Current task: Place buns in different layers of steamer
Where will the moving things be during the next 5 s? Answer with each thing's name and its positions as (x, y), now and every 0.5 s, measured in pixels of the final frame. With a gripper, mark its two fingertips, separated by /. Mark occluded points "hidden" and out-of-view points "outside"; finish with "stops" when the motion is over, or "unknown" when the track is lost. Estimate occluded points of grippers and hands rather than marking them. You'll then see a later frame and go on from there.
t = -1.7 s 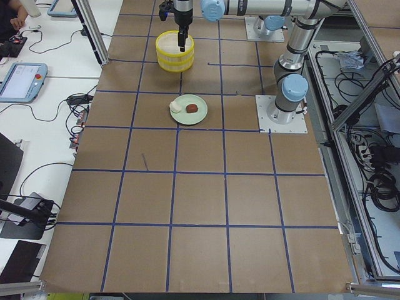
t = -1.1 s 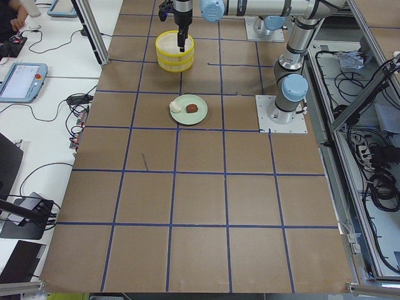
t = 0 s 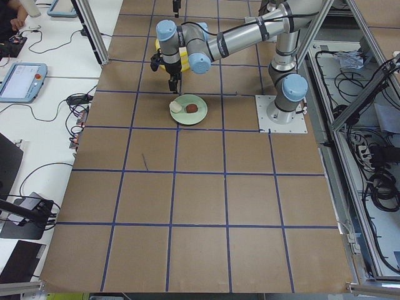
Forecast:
white bun: (176, 107) (176, 107) (175, 106) (173, 101) (171, 97) (173, 78) (174, 60) (175, 56) (176, 57) hidden hidden
yellow steamer layer: (175, 46) (175, 46) (175, 44) (176, 37) (177, 30) (179, 19) (180, 8) (181, 10) (182, 17) (181, 31) (178, 38)
robot's left gripper: (176, 94)/(179, 81) (171, 108)/(174, 96) (170, 111)/(172, 100) (169, 106)/(170, 104) (166, 96)/(166, 95) (163, 77)/(163, 76) (167, 52)/(167, 51) (171, 52)/(168, 44) (161, 63)/(161, 50) (176, 87)/(178, 75) (185, 110)/(186, 97)
robot's right gripper: (177, 19)/(179, 10) (176, 36)/(178, 27) (176, 38)/(177, 33) (177, 35)/(178, 34) (181, 22)/(181, 21) (181, 3)/(181, 3) outside outside (184, 3)/(184, 3) (185, 22)/(185, 21) (181, 31)/(181, 31)

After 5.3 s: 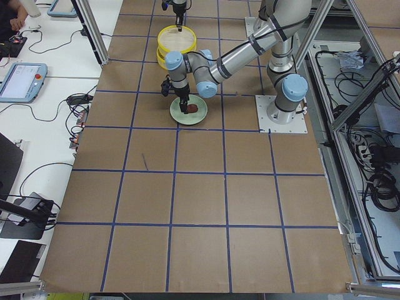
brown bun: (192, 108) (190, 108) (186, 94) (180, 71) (176, 55) (179, 56) (181, 57) (180, 57) (180, 58) (178, 54) (176, 48)
robot's left gripper: (187, 114)/(188, 101) (189, 113)/(190, 106) (178, 98)/(178, 97) (173, 64)/(173, 63) (172, 55)/(173, 54) (177, 57)/(177, 56) (177, 58)/(177, 56) (176, 58)/(177, 56) (177, 59)/(177, 58) (177, 58)/(177, 57) (172, 49)/(172, 48)
robot's right gripper: (180, 32)/(180, 31) (179, 34)/(179, 33) (178, 33)/(178, 32) (178, 34)/(178, 33) (178, 35)/(179, 34) (178, 35)/(179, 34) (178, 35)/(178, 34) (178, 34)/(178, 33) (177, 35)/(177, 33) (174, 32)/(176, 28) (177, 3)/outside

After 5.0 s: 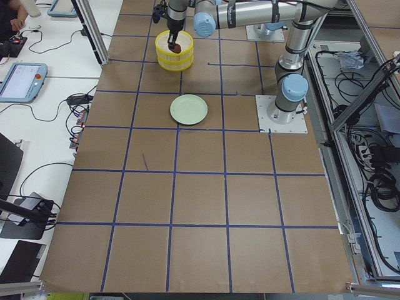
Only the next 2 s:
brown bun: (176, 48) (172, 41) (169, 37) (170, 41) (170, 46)
robot's left gripper: (172, 49)/(172, 48) (167, 36)/(167, 35) (168, 36)/(168, 31) (166, 38)/(168, 24) (163, 50)/(169, 37)
robot's right gripper: (177, 3)/outside outside outside stops

